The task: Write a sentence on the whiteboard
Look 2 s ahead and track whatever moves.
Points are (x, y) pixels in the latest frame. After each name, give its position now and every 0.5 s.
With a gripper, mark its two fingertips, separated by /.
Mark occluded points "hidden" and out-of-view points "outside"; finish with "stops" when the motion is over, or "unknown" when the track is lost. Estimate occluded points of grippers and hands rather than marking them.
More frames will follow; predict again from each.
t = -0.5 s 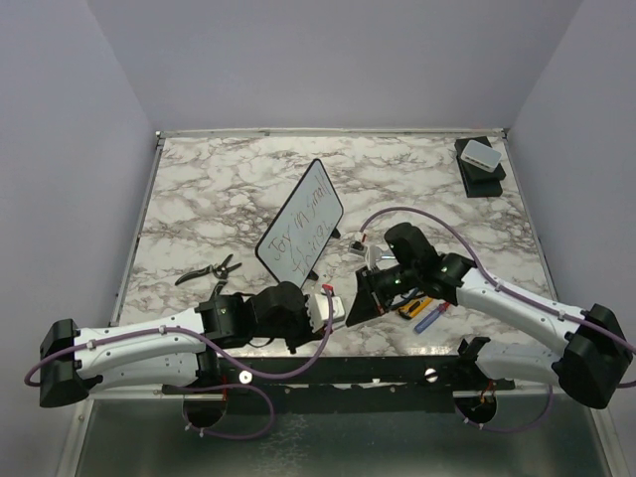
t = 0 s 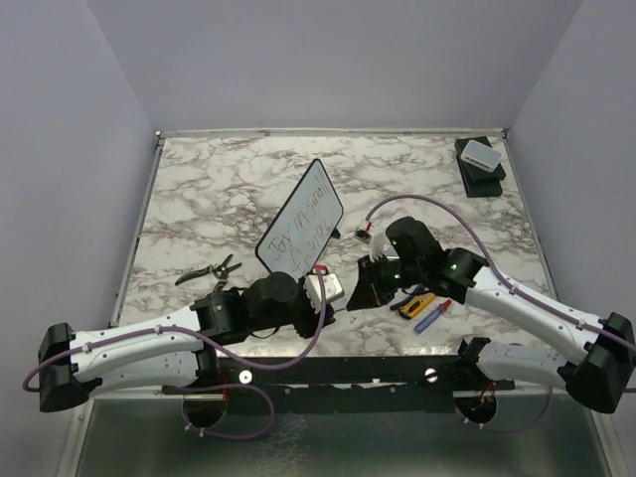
white marker with red cap: (349, 308) (358, 307) (347, 319) stops
robot's left gripper: (327, 302)/(335, 319) (315, 272)/(337, 301) (309, 221)/(339, 242) (222, 159)/(259, 155) (165, 210)/(204, 195)
robot's right gripper: (349, 305)/(350, 305) (355, 306)/(356, 306) (347, 292)/(370, 287) (405, 211)/(436, 216) (437, 199)/(473, 203)

